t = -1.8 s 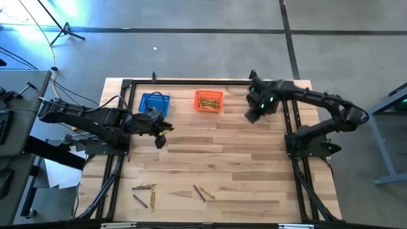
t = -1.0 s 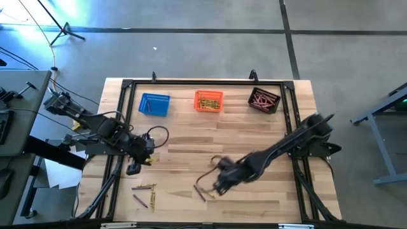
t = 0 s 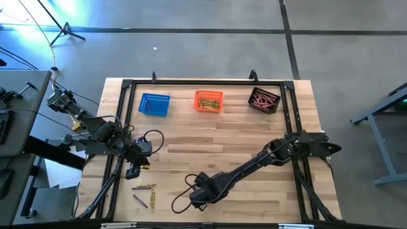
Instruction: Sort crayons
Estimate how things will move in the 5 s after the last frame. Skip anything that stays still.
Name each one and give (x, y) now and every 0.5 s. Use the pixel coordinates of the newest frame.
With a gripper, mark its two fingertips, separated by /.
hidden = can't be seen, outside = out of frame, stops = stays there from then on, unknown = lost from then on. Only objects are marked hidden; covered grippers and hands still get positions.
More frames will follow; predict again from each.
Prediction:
robot's left gripper: (149, 166)/(148, 168) (153, 165)/(152, 167) (157, 162)/(157, 164) (161, 153)/(161, 156) (165, 130)/(166, 133) (165, 119)/(166, 121) (161, 143)/(162, 145) (138, 171)/(139, 174) (132, 191)/(132, 194) (134, 207)/(133, 210) (141, 205)/(139, 207)
robot's right gripper: (206, 193)/(209, 190) (209, 193)/(211, 190) (206, 179)/(206, 179) (198, 119)/(198, 118) (209, 90)/(209, 90) (209, 97)/(209, 96) (211, 105)/(212, 102) (209, 124)/(210, 121) (208, 145)/(210, 141) (210, 151)/(212, 147) (210, 149)/(212, 145)

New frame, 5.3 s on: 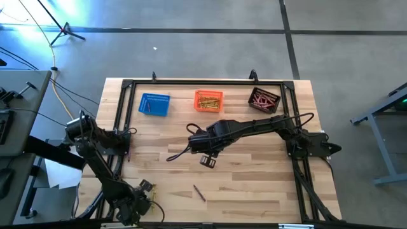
robot's left gripper: (143, 203)/(141, 206) (148, 199)/(146, 201) (146, 195)/(145, 198) (143, 195)/(143, 197) (142, 203)/(142, 203) (171, 166)/(171, 166) (168, 104)/(168, 104) (154, 99)/(154, 99) (155, 99)/(156, 99) (160, 98)/(163, 100) (187, 140)/(186, 144)
robot's right gripper: (210, 149)/(212, 145) (210, 147)/(212, 143) (210, 148)/(212, 143) (211, 150)/(212, 146) (213, 152)/(215, 147) (225, 131)/(226, 126) (228, 116)/(229, 110) (230, 94)/(232, 89) (231, 89)/(233, 85) (230, 92)/(232, 88) (228, 104)/(230, 100)

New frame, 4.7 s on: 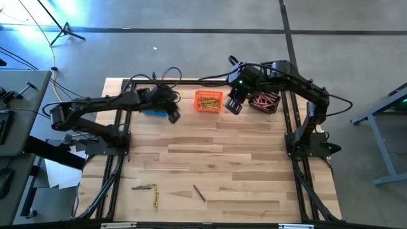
purple crayon: (200, 193) (200, 193) (200, 193) hidden hidden hidden hidden (186, 92) hidden hidden hidden
robot's left gripper: (177, 105)/(179, 108) (190, 161)/(188, 164) (204, 187)/(202, 190) (200, 192)/(198, 195) (197, 189)/(195, 191) (200, 189)/(200, 189) (210, 123)/(210, 123) (169, 90)/(170, 91) (146, 104)/(146, 104) (148, 107)/(148, 109) (153, 102)/(155, 105)
robot's right gripper: (230, 94)/(232, 90) (227, 116)/(229, 111) (229, 136)/(230, 131) (232, 146)/(232, 141) (233, 147)/(233, 142) (233, 147)/(232, 141) (231, 143)/(232, 138) (227, 121)/(228, 116) (226, 102)/(229, 98) (227, 98)/(229, 94) (230, 102)/(231, 97)

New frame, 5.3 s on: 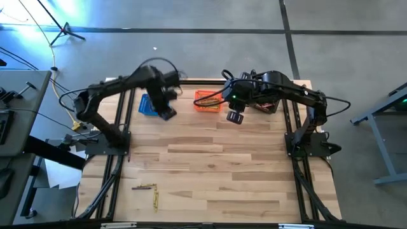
yellow crayon: (147, 185) (147, 185) (147, 185) (147, 185) (147, 185) (147, 185) (147, 185) (147, 184) hidden (149, 174) hidden
robot's left gripper: (164, 118)/(166, 120) (153, 158)/(154, 161) (153, 185)/(154, 189) (157, 188)/(158, 191) (150, 183)/(150, 187) (150, 183)/(150, 186) (155, 184)/(155, 187) (153, 182)/(153, 186) (149, 181)/(149, 183) (150, 178)/(150, 178) (158, 128)/(158, 128)

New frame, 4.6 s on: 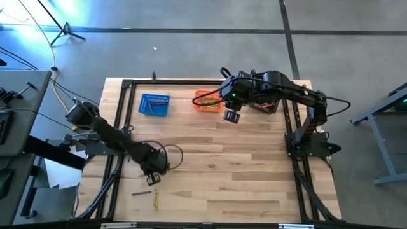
yellow crayon: (149, 174) hidden hidden hidden hidden hidden (209, 103) stops
robot's left gripper: (150, 172)/(150, 172) (158, 117)/(158, 117) (169, 92)/(170, 92) (196, 81)/(196, 81) (201, 89)/(201, 89) (201, 89)/(204, 91) (211, 131)/(210, 132) (188, 188)/(188, 189) (173, 206)/(175, 207) (156, 211)/(159, 211) (155, 214)/(158, 215)

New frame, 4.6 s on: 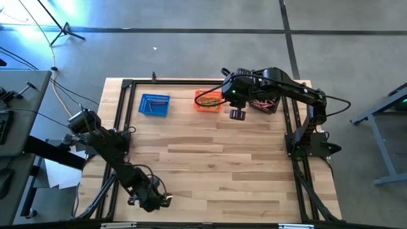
yellow crayon: hidden hidden hidden hidden hidden hidden hidden (193, 144) hidden hidden (210, 103)
robot's left gripper: (155, 209)/(158, 210) (154, 216)/(158, 217) (153, 213)/(156, 214) (154, 208)/(157, 209) (159, 203)/(162, 204) (161, 196)/(165, 197) (164, 196)/(164, 196) (183, 153)/(183, 153) (209, 94)/(209, 94) (208, 95)/(209, 95) (212, 112)/(212, 114)

